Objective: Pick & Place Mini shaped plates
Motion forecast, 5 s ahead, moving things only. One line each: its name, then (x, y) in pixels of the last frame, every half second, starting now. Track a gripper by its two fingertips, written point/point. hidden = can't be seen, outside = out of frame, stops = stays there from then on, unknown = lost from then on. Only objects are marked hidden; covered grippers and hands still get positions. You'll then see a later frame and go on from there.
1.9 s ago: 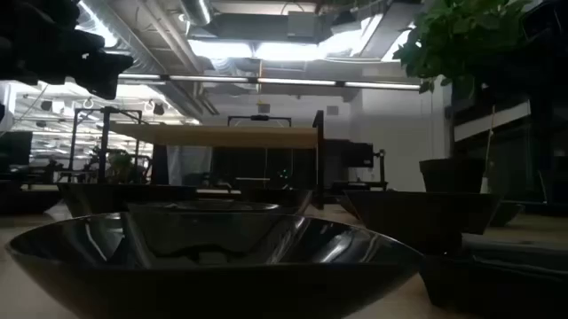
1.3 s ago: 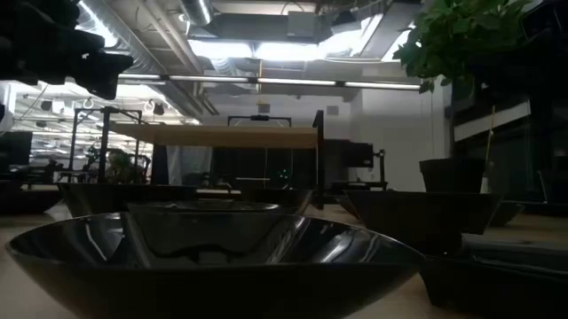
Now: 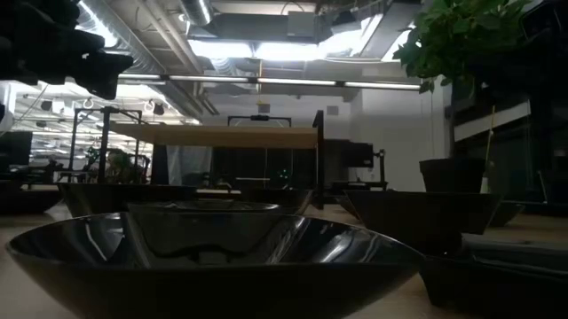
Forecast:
robot's right gripper: (471, 67)/(465, 70) (471, 64)/(465, 67) (464, 92)/(459, 94) (428, 54)/(423, 57) (438, 57)/(429, 62) (474, 163)/(466, 165) (457, 200)/(457, 201) (454, 201)/(454, 202) (458, 221)/(457, 222) (471, 197)/(470, 198) (448, 182)/(447, 183)

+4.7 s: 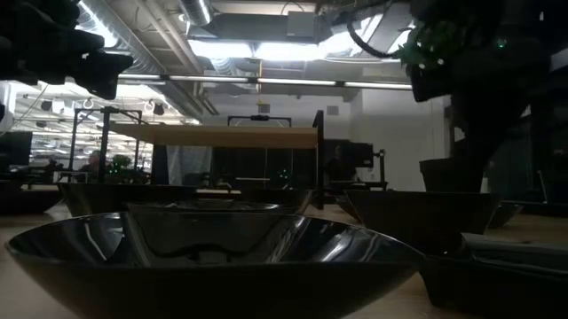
small square black dish: hidden hidden hidden hidden hidden (458, 191) (420, 147) (335, 82) (309, 48) (299, 59) (294, 83)
robot's right gripper: (456, 183)/(456, 184) (451, 191)/(450, 192) (458, 217)/(457, 217) (466, 219)/(467, 218) (466, 216)/(466, 216) (453, 179)/(453, 179) (414, 128)/(414, 128) (338, 61)/(338, 61) (315, 32)/(315, 32) (309, 60)/(309, 60) (288, 83)/(288, 83)

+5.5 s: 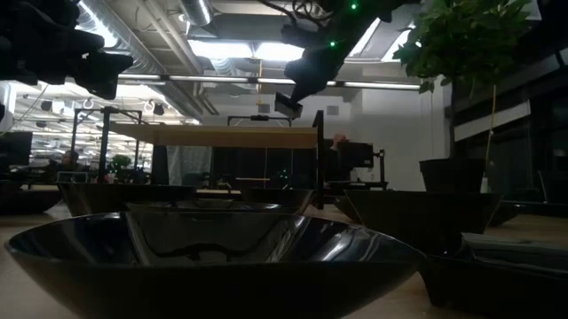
small square black dish: (288, 106) (292, 113) (292, 116) (293, 121) (292, 125) stops
robot's right gripper: (292, 102)/(292, 102) (295, 108)/(296, 108) (295, 113)/(295, 113) (295, 116)/(296, 115) (292, 116)/(296, 113) (273, 98)/(276, 93) (297, 110)/(295, 109) (388, 138)/(380, 140) (440, 106)/(427, 111) (463, 103)/(454, 108) (451, 140)/(443, 142)

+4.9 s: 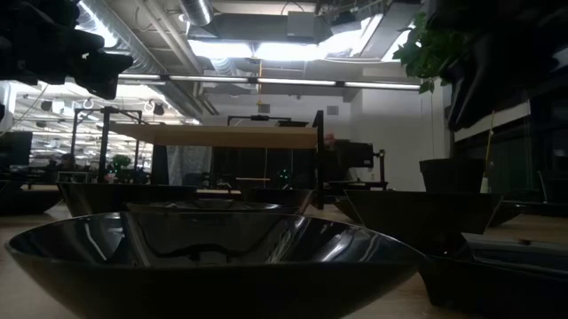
small scalloped black dish: (487, 214) (487, 214) (487, 214) (483, 212) (479, 211) (477, 211) (446, 187) (410, 118) (369, 71) (338, 45) (279, 36)
robot's right gripper: (451, 134)/(442, 136) (477, 185)/(469, 184) (486, 210)/(477, 208) (489, 222)/(479, 218) (495, 236)/(483, 229) (481, 230)/(478, 228) (469, 181)/(469, 181) (423, 108)/(423, 108) (374, 49)/(374, 49) (356, 43)/(355, 43) (278, 28)/(278, 28)

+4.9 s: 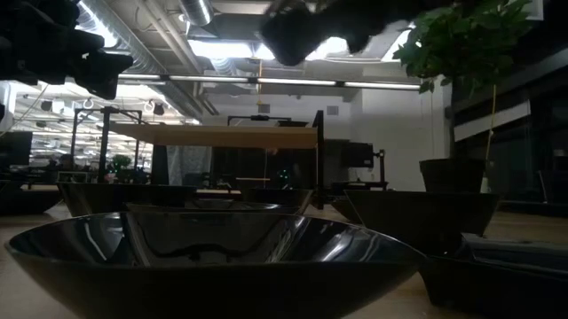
small scalloped black dish: (290, 35) (234, 40) (239, 72) (243, 100) (245, 112) (246, 122) stops
robot's right gripper: (293, 29)/(293, 29) (236, 41)/(236, 41) (231, 84)/(231, 84) (247, 101)/(247, 101) (245, 113)/(246, 113) (241, 105)/(244, 105) (222, 73)/(225, 87) (233, 73)/(230, 93) (272, 97)/(265, 118) (281, 153)/(277, 161) (273, 185)/(274, 185)

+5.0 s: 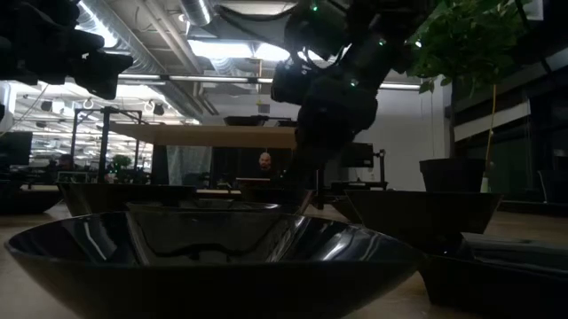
small angular black bowl: (276, 204) (276, 204) (284, 200) (283, 197) (273, 184) (241, 147) (209, 99) (197, 71) (193, 74) (192, 100) (195, 115)
robot's right gripper: (273, 185)/(274, 185) (274, 193)/(277, 190) (277, 205)/(280, 200) (272, 201)/(273, 201) (259, 179)/(259, 179) (226, 128)/(226, 128) (199, 80)/(199, 80) (195, 58)/(195, 58) (189, 60)/(189, 60) (185, 93)/(185, 93) (191, 100)/(195, 101)

